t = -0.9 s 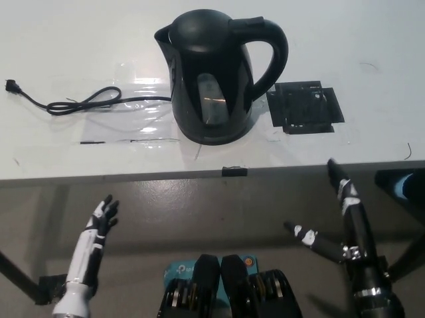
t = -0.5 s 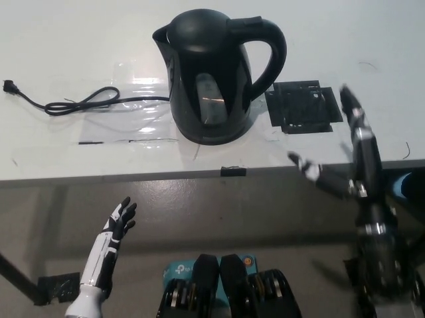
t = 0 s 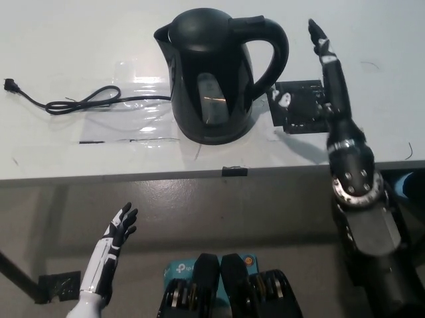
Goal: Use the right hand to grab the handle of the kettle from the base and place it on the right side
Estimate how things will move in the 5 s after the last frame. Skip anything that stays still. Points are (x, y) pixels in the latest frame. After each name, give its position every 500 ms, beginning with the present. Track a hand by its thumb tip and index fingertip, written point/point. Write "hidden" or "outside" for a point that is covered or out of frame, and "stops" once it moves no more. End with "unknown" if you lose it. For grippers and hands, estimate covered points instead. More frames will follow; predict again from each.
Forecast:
black electric kettle: (216, 74) (216, 74) (216, 74) (216, 74) (220, 65) (235, 43) (262, 13) (306, 3) (337, 21) (333, 37) (323, 51)
left robot hand: (121, 225)/(129, 203) (120, 226)/(128, 204) (115, 227)/(127, 206) (109, 227)/(127, 206) (107, 228)/(126, 207) (106, 230)/(124, 208) (103, 231)/(122, 209) (99, 231)/(117, 209) stops
right robot hand: (268, 87)/(310, 20) (262, 74)/(301, 11) (256, 61)/(294, 3) (259, 46)/(280, 3) (267, 34)/(270, 6) (287, 14)/(290, 2) (317, 0)/(323, 0) (365, 0)/(373, 0) (391, 1)/(396, 0) (385, 10)/(389, 0) (369, 22)/(376, 2)

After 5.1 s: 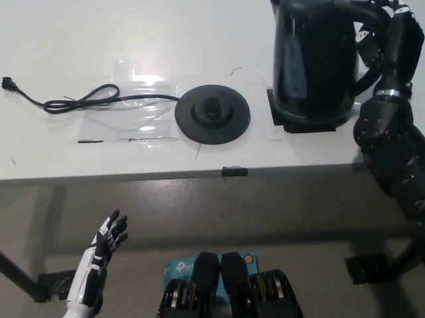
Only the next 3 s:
black electric kettle: (321, 54) (327, 63) stops
left robot hand: (99, 232)/(118, 211) (100, 241)/(122, 221) (101, 243)/(126, 225) (97, 243)/(118, 222) (95, 243)/(113, 221) (93, 240)/(112, 218) (92, 226)/(112, 205)
right robot hand: (366, 25)/(373, 2) (370, 44)/(411, 0) (363, 55)/(401, 12) (351, 90)/(396, 35) (358, 99)/(422, 42) (346, 152)/(404, 99) (277, 235)/(323, 164)

